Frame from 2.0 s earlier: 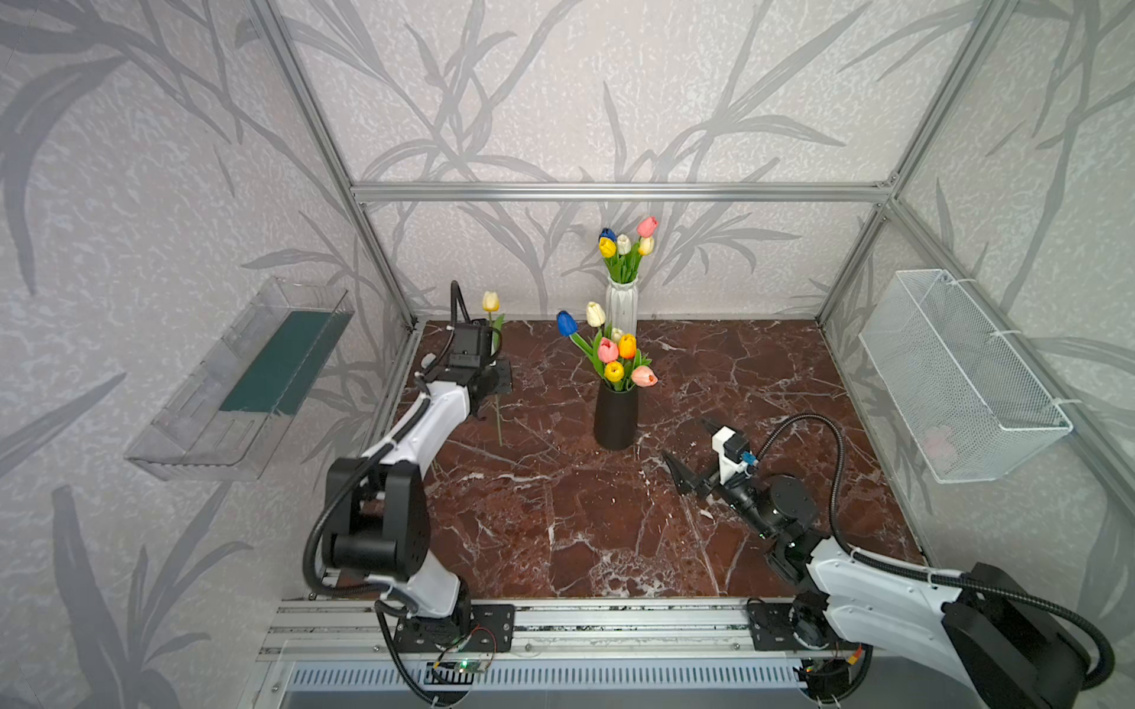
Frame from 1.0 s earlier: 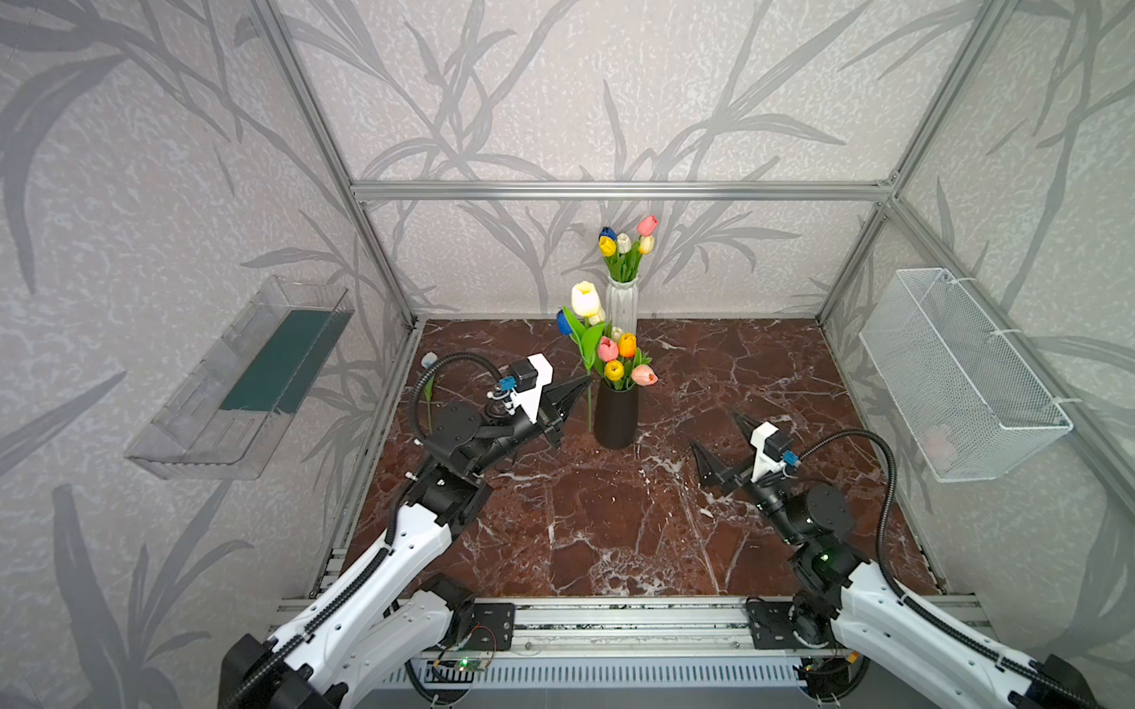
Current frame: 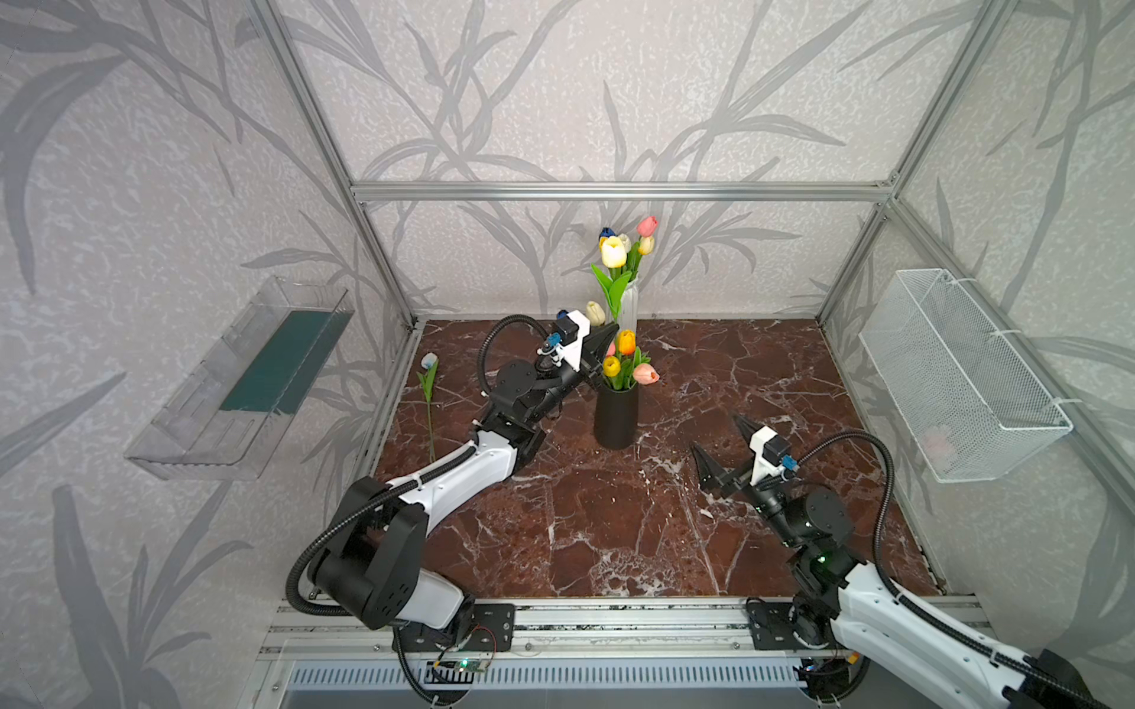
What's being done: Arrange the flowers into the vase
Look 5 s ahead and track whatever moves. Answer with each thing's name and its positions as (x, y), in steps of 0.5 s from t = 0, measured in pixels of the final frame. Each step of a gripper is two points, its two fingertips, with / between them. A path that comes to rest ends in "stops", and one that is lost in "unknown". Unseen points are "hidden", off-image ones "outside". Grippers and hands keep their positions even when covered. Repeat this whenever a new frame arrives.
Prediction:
cream-yellow tulip: (614, 308) (621, 316) (624, 328) (630, 331) (631, 333) (614, 354) (601, 363) (601, 362) (608, 357) (610, 360) (614, 370)
robot's left gripper: (615, 324)/(615, 324) (621, 331)/(621, 331) (625, 343)/(625, 343) (629, 348)/(629, 348) (631, 351)/(631, 351) (621, 353)/(631, 363) (611, 356)/(612, 357) (607, 360)/(607, 360) (620, 355)/(620, 355) (621, 365)/(621, 365) (609, 365)/(625, 379)
robot's right gripper: (693, 440)/(733, 413) (693, 440)/(732, 414) (692, 440)/(731, 414) (690, 441)/(728, 414) (687, 442)/(725, 415) (685, 443)/(723, 416) (680, 429)/(718, 400) (676, 431)/(713, 402) stops

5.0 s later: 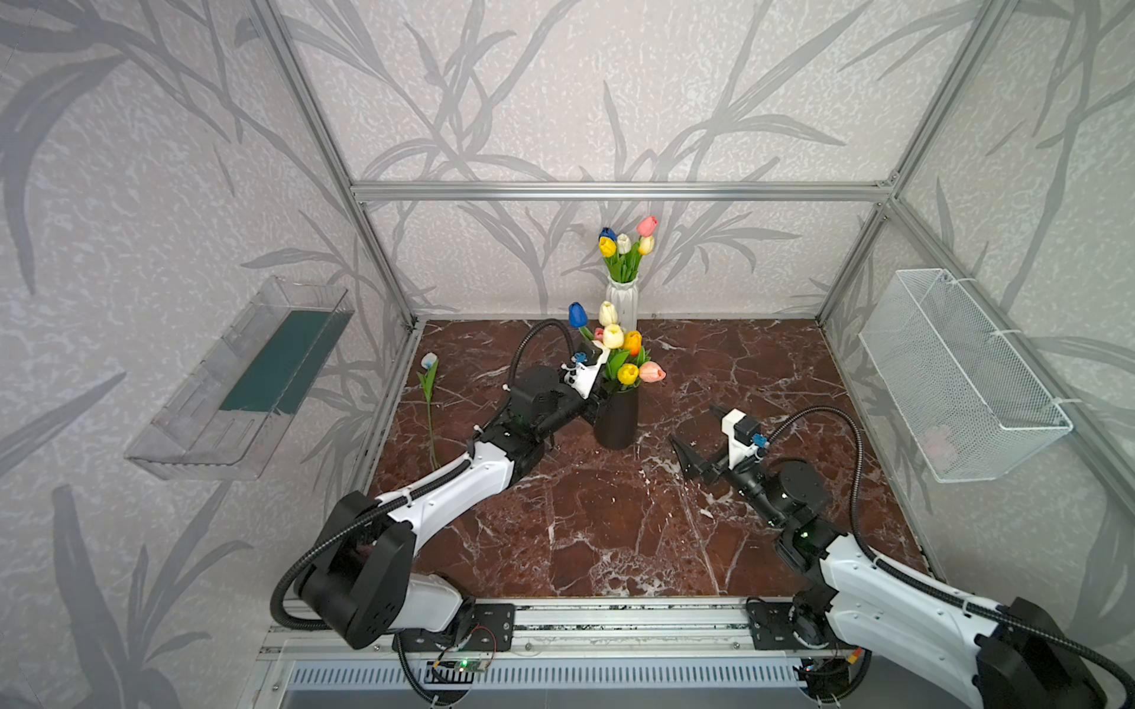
white tulip: (429, 408) (429, 408) (429, 408) (429, 408) (431, 406) (459, 381) (525, 328) (563, 301) (576, 290) (584, 287) (594, 295)
robot's left gripper: (610, 365)/(625, 379) (556, 366)/(597, 394) (431, 378)/(464, 369) (421, 411)/(441, 406) (432, 411)/(433, 411) (454, 390)/(454, 390) (552, 342)/(552, 342) (571, 321)/(571, 321) (586, 316)/(586, 316) stops
robot's right gripper: (671, 432)/(708, 404) (669, 436)/(705, 406) (667, 442)/(701, 410) (667, 444)/(702, 412) (670, 445)/(705, 413) (671, 439)/(707, 410) (631, 396)/(666, 369) (630, 396)/(665, 368) (644, 397)/(681, 369) stops

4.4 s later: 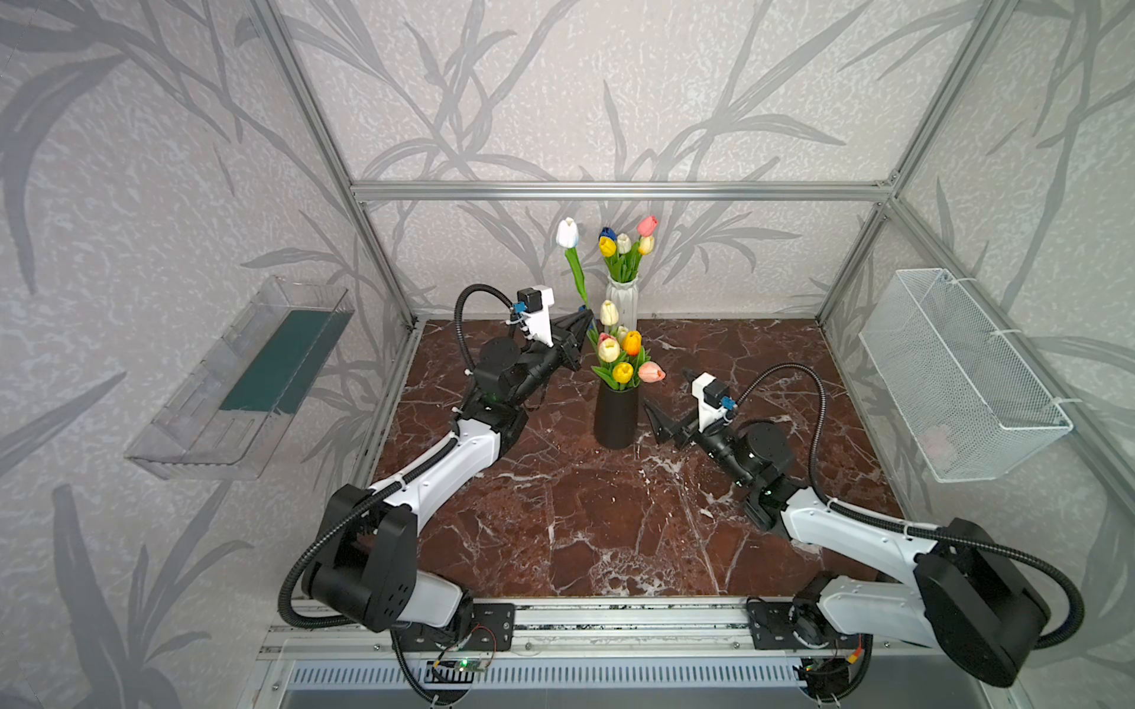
cream-yellow tulip: (612, 378) (613, 380) (613, 382) (613, 384) (612, 385) (618, 381) (633, 368) (648, 352) (658, 323) (669, 294) (669, 294)
white tulip: (582, 285) (592, 293) (602, 302) (605, 324) (603, 355) (608, 369) (626, 357) (643, 342) (655, 314) (667, 285) (667, 285)
black vase: (615, 413) (615, 413) (615, 413) (615, 413) (615, 413) (621, 408) (636, 397) (649, 382) (660, 353) (670, 324) (671, 324)
robot's left gripper: (589, 311)/(589, 311) (585, 314)/(585, 314) (603, 324)/(603, 324) (604, 350)/(605, 350) (594, 355)/(606, 361) (558, 385)/(586, 401) (541, 411)/(579, 432) (547, 405)/(585, 425) (543, 396)/(583, 417) (529, 388)/(573, 405) (433, 404)/(481, 389)
robot's right gripper: (644, 397)/(681, 369) (644, 401)/(681, 373) (643, 402)/(680, 373) (641, 404)/(677, 375) (628, 408)/(662, 378) (607, 405)/(638, 377) (601, 403)/(626, 380) (645, 364)/(671, 348) (661, 318)/(688, 307) (659, 315)/(691, 302) (687, 344)/(727, 336)

